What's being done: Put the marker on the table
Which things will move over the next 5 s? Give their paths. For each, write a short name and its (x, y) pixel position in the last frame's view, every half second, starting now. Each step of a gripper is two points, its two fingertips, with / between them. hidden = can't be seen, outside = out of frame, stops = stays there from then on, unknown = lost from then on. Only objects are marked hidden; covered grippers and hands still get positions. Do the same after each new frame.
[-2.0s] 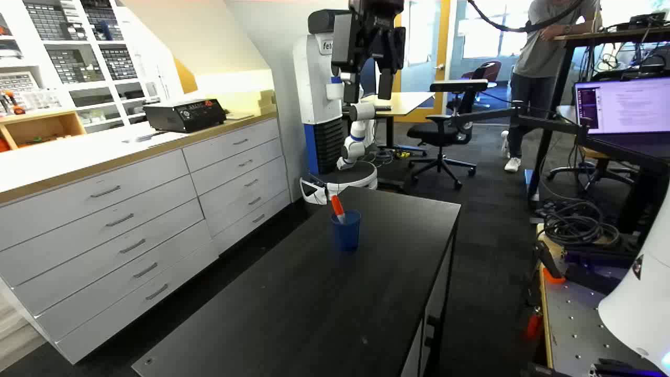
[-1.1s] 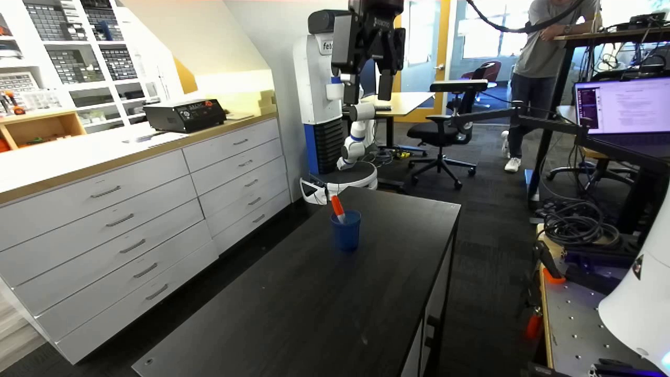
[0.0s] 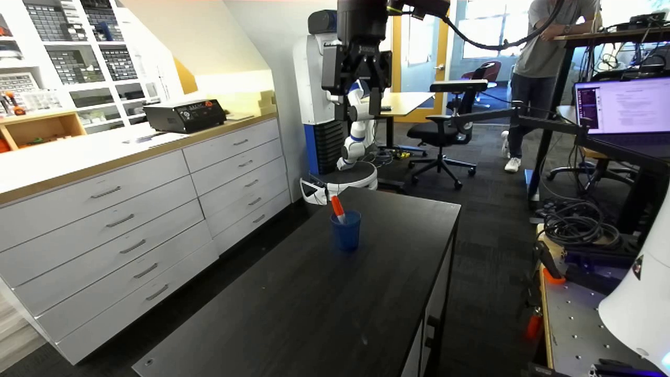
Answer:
gripper: (373, 113)/(342, 118) (360, 120)/(330, 125) (358, 129)/(328, 137) (358, 140)/(330, 149) (358, 141)/(330, 150) (360, 147)/(332, 157) (361, 160)/(335, 171) (360, 164)/(334, 175) (359, 173)/(334, 184) (360, 177)/(336, 188) (354, 178)/(329, 189)

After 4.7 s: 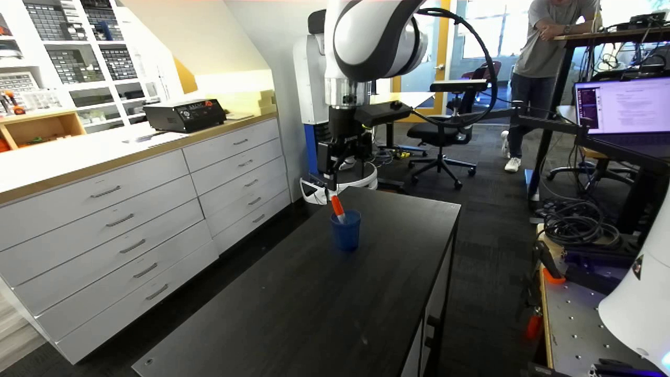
gripper: (358, 177)/(333, 188) (350, 178)/(325, 189) (344, 180)/(320, 191) (345, 184)/(322, 195) (349, 191)/(326, 202) (350, 196)/(326, 206) (351, 198)/(327, 209) (346, 202)/(329, 210) (339, 205)/(333, 208) (339, 205)/(333, 208) (335, 200)/(329, 202)

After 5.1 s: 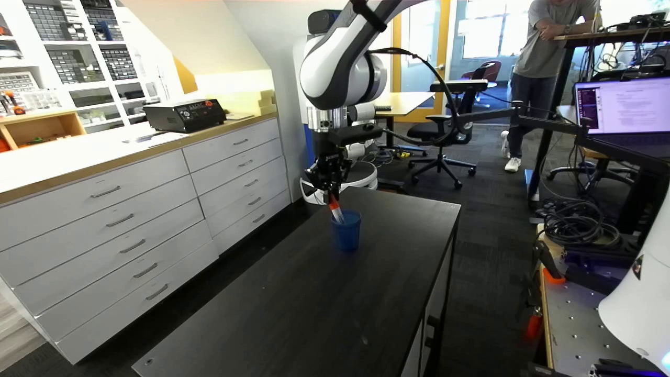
marker with red cap: (339, 217) (336, 213) (338, 204) (337, 192) (333, 185) (324, 190) (315, 202) (319, 224) (333, 242) (341, 256) (350, 270)
gripper: (335, 199)/(328, 201) (330, 193)/(324, 195) (330, 184)/(324, 187) (332, 172)/(325, 175) (328, 163)/(322, 165) (319, 168)/(313, 170) (306, 179)/(299, 182) (306, 203)/(299, 207) (323, 222)/(317, 226) (332, 235)/(326, 240) (333, 251)/(328, 257)

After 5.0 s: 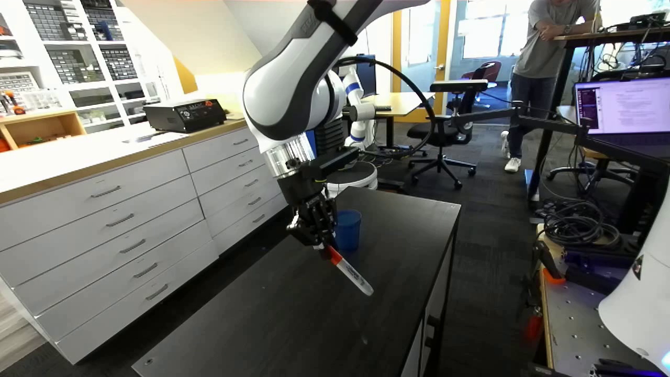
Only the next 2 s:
marker with red cap: (350, 270) (350, 281) (351, 291) stops
gripper: (333, 251)/(328, 257) (336, 263)/(331, 269) (340, 259)/(325, 276) (332, 243)/(310, 265) (327, 234)/(304, 256)

